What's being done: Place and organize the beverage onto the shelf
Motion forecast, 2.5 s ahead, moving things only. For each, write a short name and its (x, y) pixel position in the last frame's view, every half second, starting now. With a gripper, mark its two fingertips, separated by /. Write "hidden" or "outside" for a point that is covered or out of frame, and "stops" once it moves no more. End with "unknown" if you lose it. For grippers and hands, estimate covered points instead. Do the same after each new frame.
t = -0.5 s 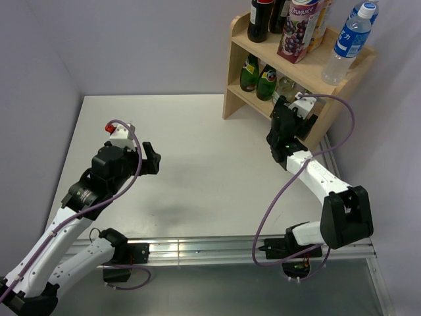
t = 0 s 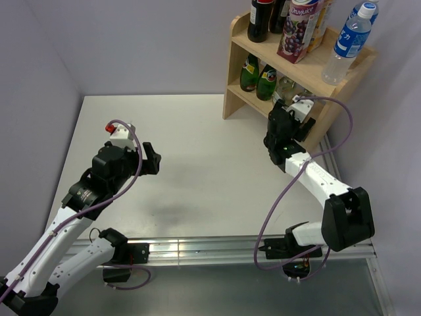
robot's left gripper: (135, 155)/(159, 156) (135, 155)/(160, 156) (134, 155)/(159, 156) (125, 154)/(150, 151) (104, 153)/(129, 145) (97, 159)/(122, 150)
robot's right gripper: (286, 112)/(306, 124) (287, 115)/(306, 129) (277, 117)/(298, 129) (252, 127)/(277, 130) (256, 146)/(281, 145) (268, 153)/(294, 153)

